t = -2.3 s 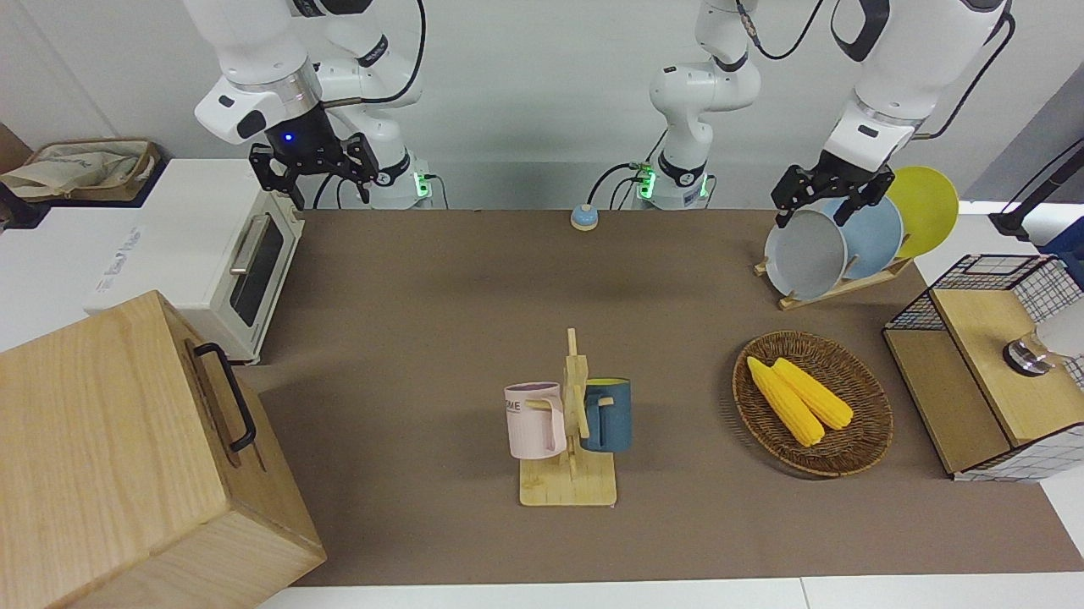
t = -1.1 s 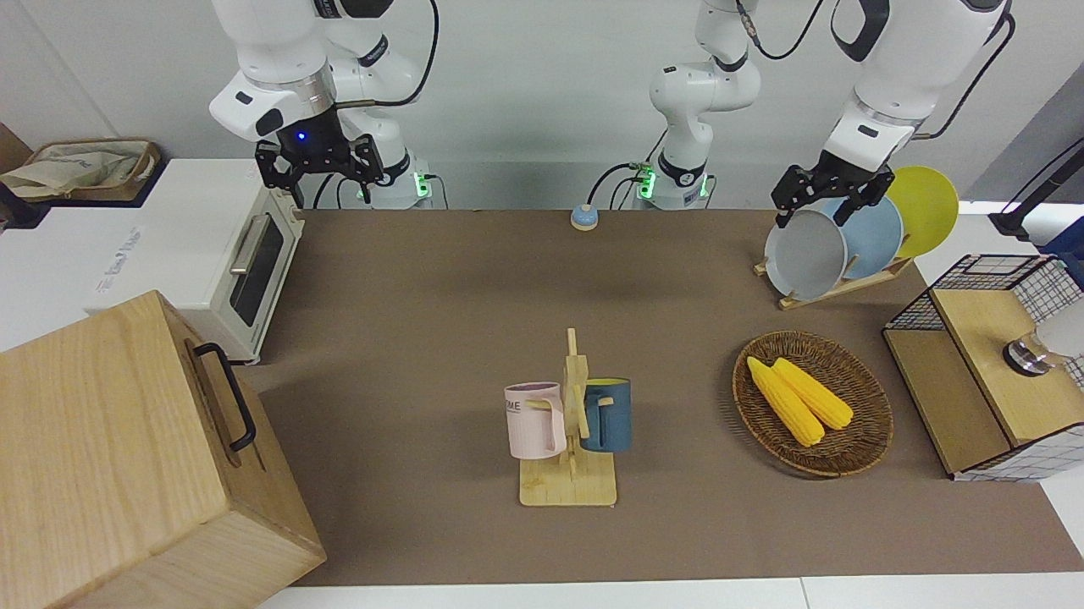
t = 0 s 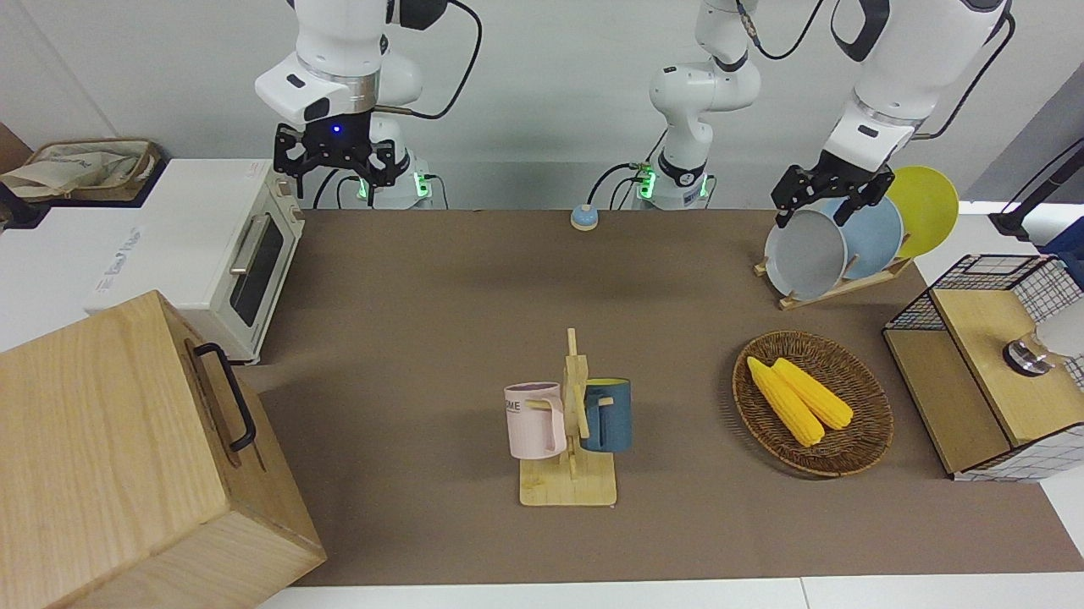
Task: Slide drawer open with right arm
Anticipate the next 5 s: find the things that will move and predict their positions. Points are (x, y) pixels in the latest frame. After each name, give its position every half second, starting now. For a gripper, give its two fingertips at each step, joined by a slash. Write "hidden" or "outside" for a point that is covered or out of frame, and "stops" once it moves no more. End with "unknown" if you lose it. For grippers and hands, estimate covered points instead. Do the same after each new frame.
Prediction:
robot's right gripper: (304, 195)/(368, 202) (317, 201)/(376, 218) (321, 215)/(371, 237) (331, 233)/(370, 258) (343, 249)/(375, 277) (342, 261)/(367, 291) (314, 279)/(336, 310) (297, 296)/(319, 327) (285, 314)/(307, 342) (267, 339)/(289, 365) (244, 352)/(267, 377)

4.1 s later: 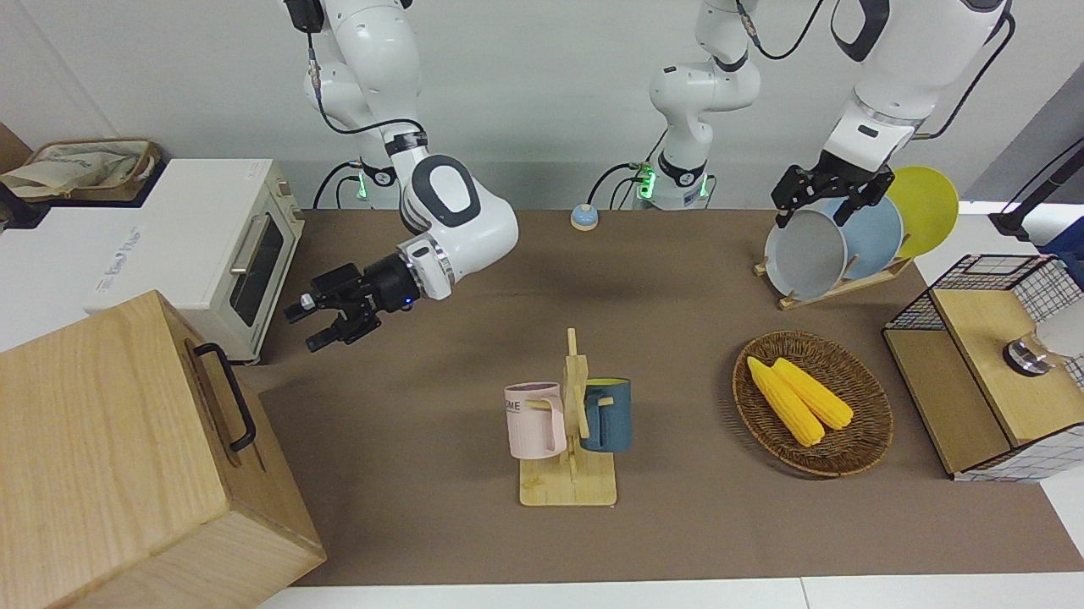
wooden drawer with black handle: (122, 469) (122, 469) (122, 469) (122, 469) (122, 469) (122, 469) (122, 469) (127, 466) (152, 453) (189, 434) (225, 415)
small green packet: hidden hidden hidden hidden hidden hidden hidden hidden hidden (215, 397) (252, 378)
robot's right gripper: (287, 320)/(307, 347) (257, 345)/(279, 370) (242, 355)/(265, 380) (229, 369)/(255, 393) (208, 379)/(238, 403) (209, 387)/(228, 403) (217, 396)/(224, 402) (219, 395)/(226, 401) (249, 380)/(256, 386) (286, 361)/(292, 368) (328, 340)/(333, 346)

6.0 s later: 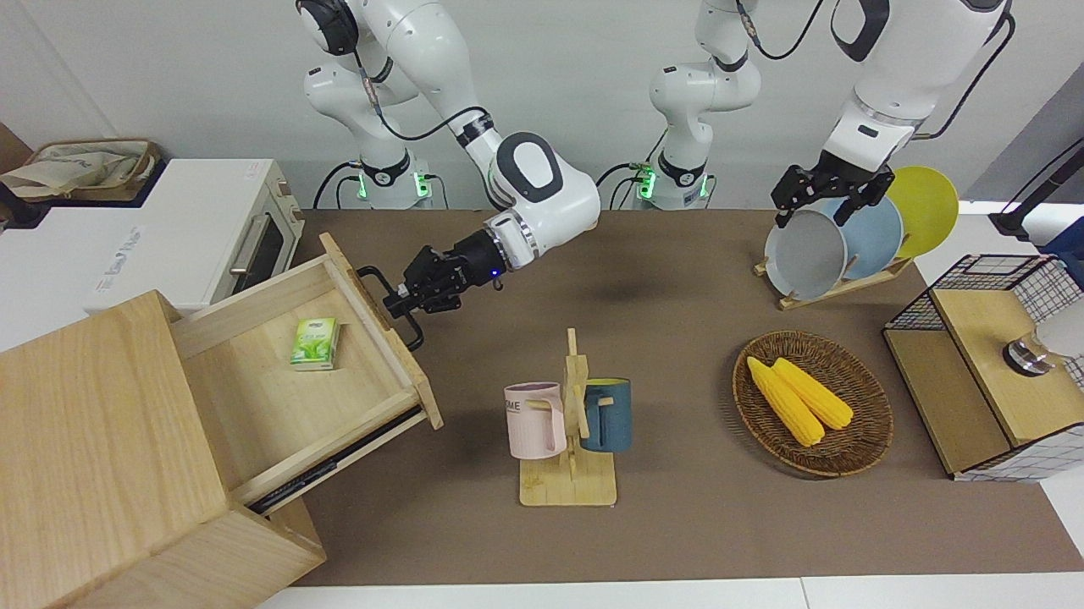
wooden drawer with black handle: (283, 382) (300, 370) stops
small green packet: (315, 343) (334, 333) stops
robot's right gripper: (387, 306)/(391, 312) (405, 295)/(409, 301) (408, 293)/(412, 299) (405, 270)/(419, 292) (403, 255)/(424, 291) (409, 252)/(429, 288) (419, 248)/(439, 284) (432, 247)/(457, 275) (422, 243)/(467, 261) (399, 226)/(456, 234) (349, 207)/(410, 210)

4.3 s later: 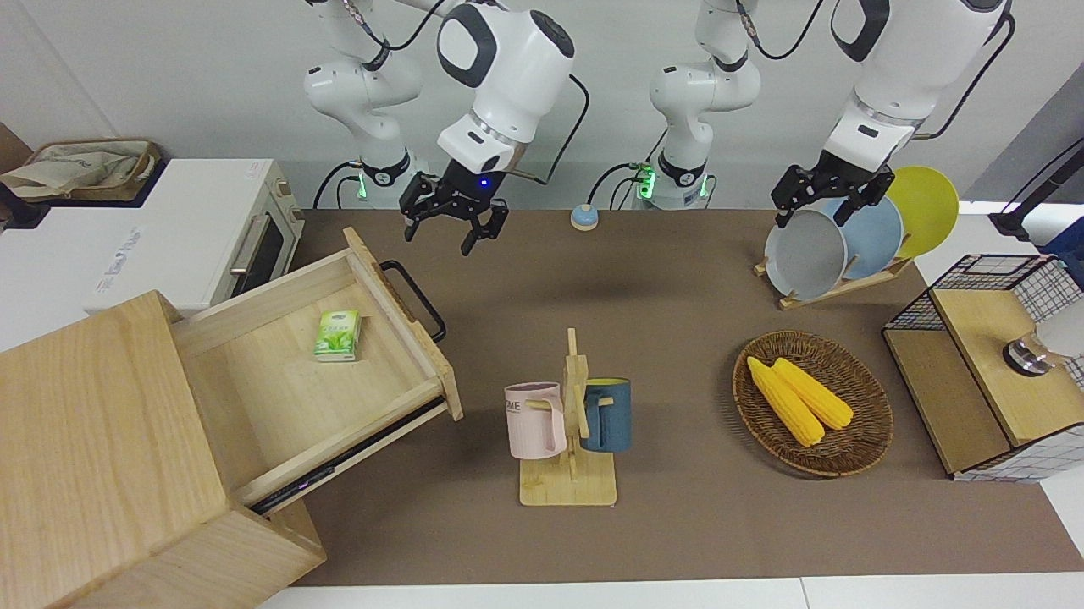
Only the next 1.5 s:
robot's right gripper: (408, 237)/(461, 250) (370, 212)/(430, 216) (317, 206)/(379, 208) (303, 209)/(363, 208)

